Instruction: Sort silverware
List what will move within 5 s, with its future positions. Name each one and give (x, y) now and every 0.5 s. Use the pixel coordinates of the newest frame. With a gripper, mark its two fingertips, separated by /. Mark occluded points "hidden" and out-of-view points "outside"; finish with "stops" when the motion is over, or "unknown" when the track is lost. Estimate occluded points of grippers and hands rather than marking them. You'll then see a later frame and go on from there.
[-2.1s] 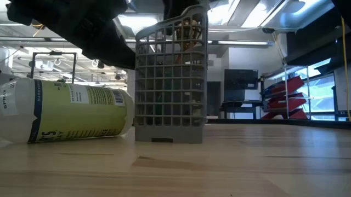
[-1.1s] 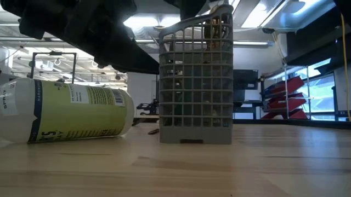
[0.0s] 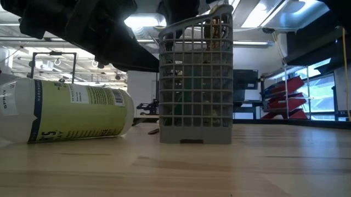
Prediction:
gray plastic cutlery basket: (196, 77) (195, 77) (195, 77) (195, 77) (195, 77) (197, 77) (205, 77) stops
robot's right gripper: (169, 43)/(169, 43) (162, 45)/(162, 45) (163, 45)/(163, 45) (162, 45)/(162, 45) (168, 50)/(168, 50) (181, 53)/(181, 53) (190, 45)/(190, 45) (192, 30)/(192, 30) (192, 44)/(192, 44) (184, 54)/(184, 54) (181, 44)/(181, 44)

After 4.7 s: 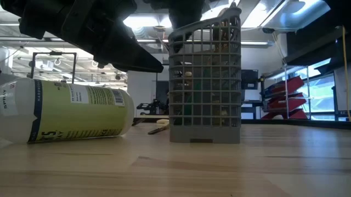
gray plastic cutlery basket: (205, 77) (205, 77) (205, 77) (227, 80) (254, 84) (261, 84) (261, 84) (261, 84) (261, 84) (259, 84) (257, 83)
cream-handled knife: (162, 128) (162, 128) (162, 128) (162, 128) (162, 128) (162, 128) (162, 128) (162, 128) (162, 128) (158, 128) (150, 128)
robot's left gripper: (161, 69)/(158, 66) (160, 84)/(159, 84) (159, 100)/(160, 102) (184, 106)/(185, 109) (207, 101)/(210, 105) (179, 103)/(179, 108) (168, 91)/(160, 97) (176, 103)/(167, 108) (173, 124)/(164, 126) (166, 126)/(157, 127) (163, 127)/(159, 127)
robot's right gripper: (174, 50)/(174, 50) (187, 27)/(187, 27) outside (263, 6)/(263, 6) (293, 12)/(293, 12) (291, 8)/(291, 8) (293, 15)/(293, 15) (298, 17)/(298, 17) (304, 19)/(304, 19) stops

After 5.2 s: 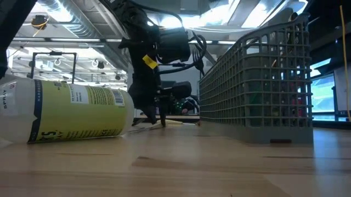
robot's left gripper: (161, 127)/(156, 128) (156, 127)/(149, 127) (156, 125)/(149, 125) (158, 123)/(152, 123) (169, 112)/(163, 113) (166, 97)/(160, 99) (163, 82)/(162, 83) (164, 101)/(166, 101) (159, 107)/(166, 105) (157, 124)/(168, 126) (158, 131)/(167, 132)

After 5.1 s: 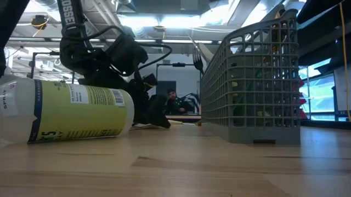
cream-handled knife: (149, 126) (148, 125) (148, 125) (144, 107) (159, 75) (179, 41) (200, 7) (213, 18) (223, 34) (225, 38) (232, 50)
robot's left gripper: (158, 131)/(166, 133) (160, 136)/(164, 137) (162, 135)/(164, 135) (159, 113)/(161, 113) (157, 59)/(157, 58) outside (212, 5)/(209, 8) (224, 31)/(219, 35) (233, 41)/(227, 45) (237, 40)/(227, 47) (238, 36)/(228, 43)

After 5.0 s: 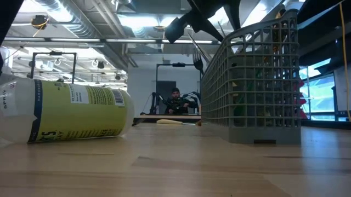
robot's left gripper: (237, 35)/(227, 42) outside/(180, 5) (132, 30)/(130, 30) (113, 98)/(111, 99) (125, 103)/(122, 105) (129, 110)/(122, 113) (128, 114)/(121, 117) (125, 123)/(118, 125) (124, 123)/(120, 125) (120, 125)/(118, 126) (119, 126)/(119, 126)
robot's right gripper: (299, 18)/(299, 18) (299, 18)/(299, 18) (295, 16)/(295, 16) (295, 29)/(295, 29) (294, 30)/(294, 30) (297, 31)/(297, 31) (297, 31)/(297, 31) (296, 30)/(296, 30) stops

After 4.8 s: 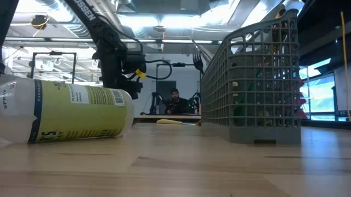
metal fork: (123, 124) (124, 124) (126, 122) (130, 112) (147, 76) (168, 33) hidden hidden (229, 11) (226, 18) (221, 32)
robot's left gripper: (119, 126)/(118, 127) (118, 126)/(118, 126) (117, 125)/(117, 125) (127, 111)/(127, 111) (148, 78)/(148, 78) (176, 22)/(176, 21) outside outside outside (226, 8)/(226, 8) (219, 25)/(219, 25)
robot's right gripper: (294, 29)/(294, 29) (294, 29)/(294, 29) (295, 30)/(295, 30) (308, 35)/(308, 35) outside outside (332, 84)/(332, 84) (322, 80)/(322, 80) (326, 97)/(326, 97) stops

